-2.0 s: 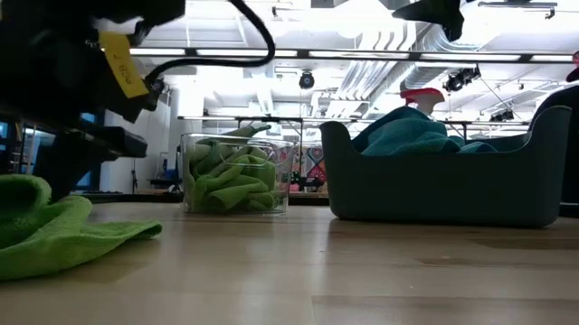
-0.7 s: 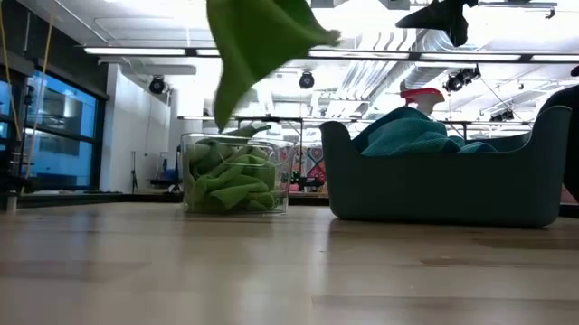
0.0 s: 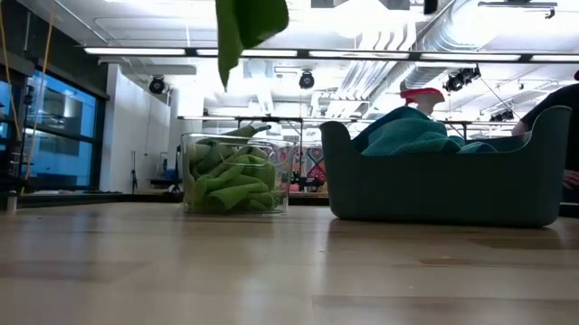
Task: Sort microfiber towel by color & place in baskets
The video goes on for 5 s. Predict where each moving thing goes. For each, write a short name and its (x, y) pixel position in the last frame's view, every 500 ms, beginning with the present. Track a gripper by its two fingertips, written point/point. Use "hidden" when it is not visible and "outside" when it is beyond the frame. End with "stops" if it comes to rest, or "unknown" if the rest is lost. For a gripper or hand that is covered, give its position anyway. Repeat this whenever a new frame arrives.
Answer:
green microfiber towel: (246, 2) (240, 18) (228, 37) (228, 48) (230, 60) (231, 113) (228, 129) (228, 143) (223, 153) (224, 146) (228, 135)
robot's left gripper: outside outside outside outside (224, 0)/(224, 0) (219, 82)/(219, 82) (197, 123)/(197, 123) (213, 145)/(213, 145) (182, 189)/(182, 189) (191, 172)/(193, 171) (194, 115)/(199, 109)
robot's right gripper: outside outside outside outside outside outside outside outside (341, 10)/(341, 10) stops

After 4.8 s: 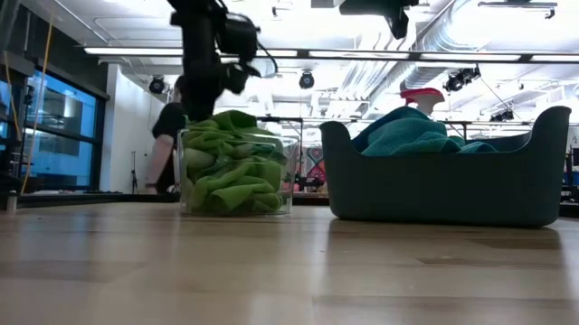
green microfiber towel: hidden hidden hidden hidden hidden hidden hidden hidden hidden (353, 26) (313, 2)
robot's left gripper: (200, 137)/(205, 133) (188, 85)/(196, 75) (212, 37)/(219, 17) (198, 38)/(205, 15) (204, 30)/(211, 6) (207, 27)/(214, 2) (207, 27)/(214, 2) outside outside outside outside
robot's right gripper: (342, 11)/(342, 11) (338, 7)/(338, 7) (393, 79)/(409, 81) (424, 148)/(454, 147) (429, 170)/(461, 171) (430, 186)/(462, 189) (446, 202)/(474, 205) (470, 208)/(471, 208) (410, 113)/(410, 113) outside outside

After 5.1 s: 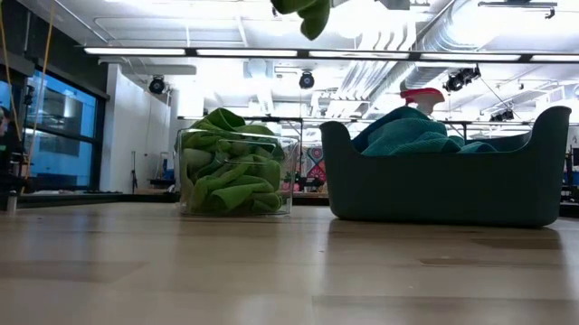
green microfiber towel: (303, 2) (303, 1) (294, 0) (291, 1) (260, 12) (235, 52) (229, 105) (219, 131) (214, 147) (217, 146) (219, 141)
robot's left gripper: outside outside outside outside outside (215, 36)/(215, 35) (234, 103)/(234, 103) (233, 132)/(233, 132) (213, 176)/(213, 176) (209, 174)/(217, 170) (212, 123)/(224, 109)

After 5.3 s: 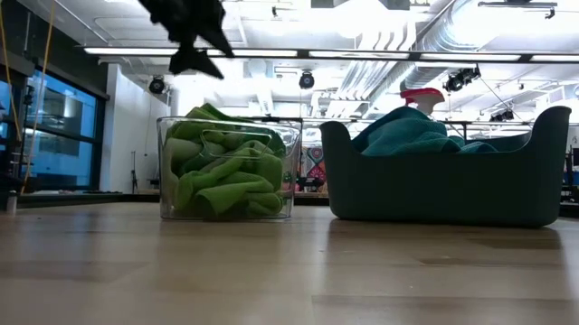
robot's left gripper: (222, 79)/(232, 60) outside outside outside outside outside outside outside outside (141, 12)/(141, 12) (141, 12)/(141, 12)

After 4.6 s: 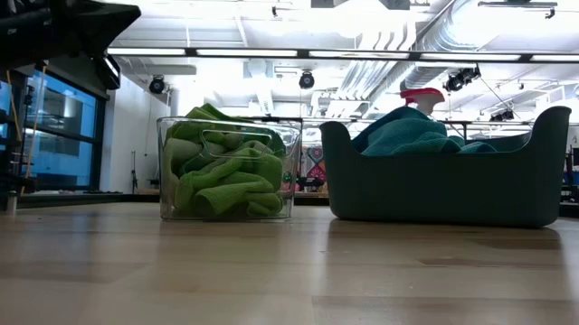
robot's right gripper: outside outside outside outside outside outside outside outside (472, 30)/(472, 30) (469, 75)/(469, 75) (469, 75)/(469, 75)

